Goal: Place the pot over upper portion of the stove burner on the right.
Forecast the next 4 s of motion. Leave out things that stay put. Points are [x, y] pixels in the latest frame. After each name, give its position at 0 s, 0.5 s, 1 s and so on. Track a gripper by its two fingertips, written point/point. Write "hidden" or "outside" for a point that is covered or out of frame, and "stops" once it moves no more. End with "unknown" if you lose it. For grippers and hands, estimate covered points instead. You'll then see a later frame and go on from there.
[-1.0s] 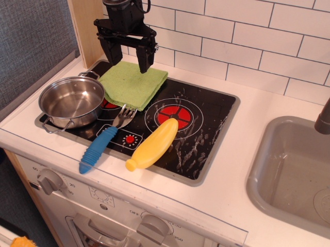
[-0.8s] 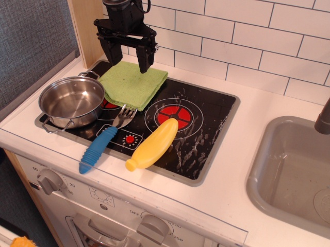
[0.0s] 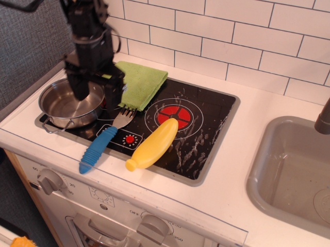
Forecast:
silver metal pot: [72, 102] [69, 102] [56, 103] [79, 88] [159, 73] [182, 84] [188, 87] [191, 93] [191, 95]
black robot gripper: [81, 99]/[111, 109] [74, 108]/[96, 116] [77, 110]/[82, 114] [98, 90]/[104, 94] [177, 79]/[182, 82] [198, 92]/[202, 96] [203, 94]/[207, 98] [172, 68]/[197, 81] [142, 69]/[173, 84]

